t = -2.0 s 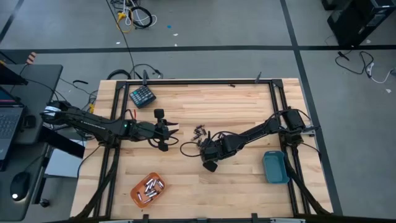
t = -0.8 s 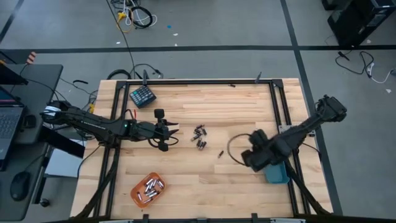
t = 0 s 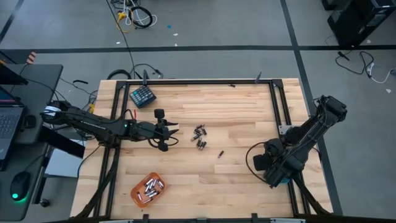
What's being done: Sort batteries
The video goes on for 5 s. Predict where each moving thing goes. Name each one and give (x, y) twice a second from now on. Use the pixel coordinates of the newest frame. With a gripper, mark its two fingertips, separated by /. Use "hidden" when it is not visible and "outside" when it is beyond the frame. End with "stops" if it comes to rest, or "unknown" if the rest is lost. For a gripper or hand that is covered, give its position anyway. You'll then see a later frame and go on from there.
black and copper battery: hidden hidden (269, 164) (269, 164) (269, 164) (269, 164) (269, 164) (269, 164) hidden hidden (269, 177)
black and copper battery: (221, 154) (221, 154) (221, 154) hidden hidden hidden hidden hidden hidden hidden (273, 157)
robot's right gripper: (267, 158)/(273, 157) (241, 153)/(245, 150) (222, 146)/(222, 140) (217, 157)/(216, 151) (222, 158)/(222, 152) (222, 157)/(221, 154) (221, 155)/(221, 155) (232, 152)/(233, 152) (273, 167)/(273, 166) (271, 167)/(276, 166) (227, 149)/(230, 146)

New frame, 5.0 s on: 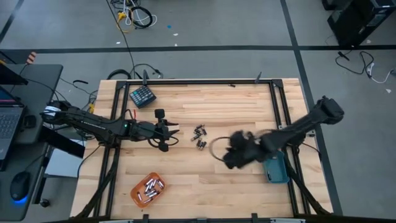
robot's right gripper: (227, 149)/(230, 146) (203, 141)/(204, 137) (202, 147)/(202, 141) (204, 147)/(204, 140) (205, 149)/(205, 143) (203, 149)/(204, 144) (203, 154)/(203, 148) (199, 153)/(199, 148) (199, 153)/(198, 148) (199, 152)/(199, 151) (218, 149)/(219, 148)

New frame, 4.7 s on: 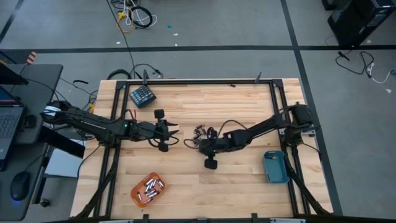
robot's right gripper: (200, 151)/(200, 150) (243, 158)/(243, 157) (281, 173)/(283, 172) (283, 172)/(285, 172) (280, 170)/(283, 169) (265, 162)/(268, 162) (222, 139)/(224, 137) (201, 126)/(203, 124) (207, 133)/(207, 132) (205, 134)/(207, 132) (205, 136)/(209, 131)

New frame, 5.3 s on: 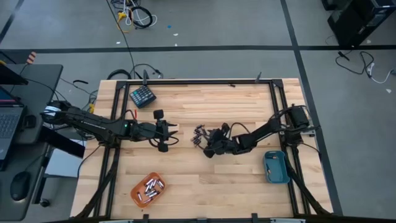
black and copper battery: (200, 127) (199, 125) (198, 124) (192, 101) (196, 91) (198, 85) stops
black and copper battery: (204, 131) (203, 130) (202, 128) (204, 111) (211, 100) (219, 90) (223, 86) stops
black and copper battery: (199, 131) (198, 131) (197, 130) (192, 129) (188, 130) (184, 130) stops
black and copper battery: (197, 133) (196, 133) (196, 133) (189, 136) hidden hidden hidden hidden hidden hidden hidden
black and copper battery: (195, 138) (194, 139) (193, 140) (187, 146) stops
black and copper battery: (198, 143) (198, 143) (198, 143) (199, 144) (201, 147) (202, 149) stops
robot's left gripper: (177, 126)/(178, 131) (177, 125)/(178, 131) (177, 126)/(178, 131) (177, 126)/(178, 131) (178, 126)/(178, 131) (177, 127)/(177, 132) (158, 134)/(157, 139) (141, 137)/(144, 140) (149, 141)/(153, 141) (145, 145)/(150, 146) (149, 148)/(153, 149)
robot's right gripper: (204, 136)/(207, 131) (203, 135)/(206, 131) (204, 135)/(206, 133) (205, 134)/(205, 134) (204, 131)/(204, 131) (200, 119)/(200, 119) (197, 123)/(197, 123) (197, 125)/(197, 125) (198, 127)/(198, 127) stops

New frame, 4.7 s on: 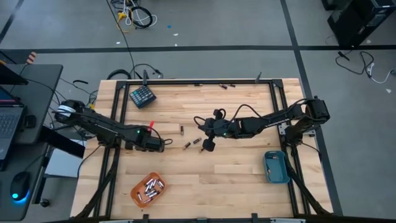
robot's left gripper: (147, 147)/(152, 148) (147, 149)/(152, 149) (148, 150)/(152, 150) (162, 141)/(166, 143) (160, 142)/(164, 144) (155, 141)/(163, 143) (150, 141)/(159, 143) (151, 144)/(159, 146) (153, 145)/(158, 146) (155, 145)/(155, 145) (162, 143)/(162, 143)

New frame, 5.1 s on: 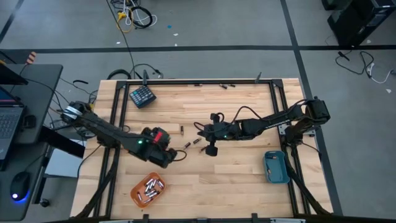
black and copper battery: hidden hidden (187, 165) (191, 163) (197, 160) (198, 157) (209, 148) hidden hidden hidden hidden
robot's left gripper: (167, 141)/(167, 141) (185, 150)/(185, 150) (187, 162)/(187, 163) (193, 159)/(193, 160) (201, 159)/(201, 159) (201, 158)/(201, 159) (199, 147)/(200, 155) (188, 141)/(193, 149) (188, 141)/(193, 149) (188, 141)/(192, 150) (194, 143)/(197, 151)
robot's right gripper: (198, 134)/(198, 134) (190, 153)/(190, 153) (198, 169)/(198, 167) (195, 166)/(195, 159) (194, 163)/(194, 157) (194, 161)/(194, 160) (200, 150)/(200, 149) (256, 155)/(256, 155) (277, 164)/(278, 163) (276, 165)/(278, 163) (252, 147)/(254, 144)

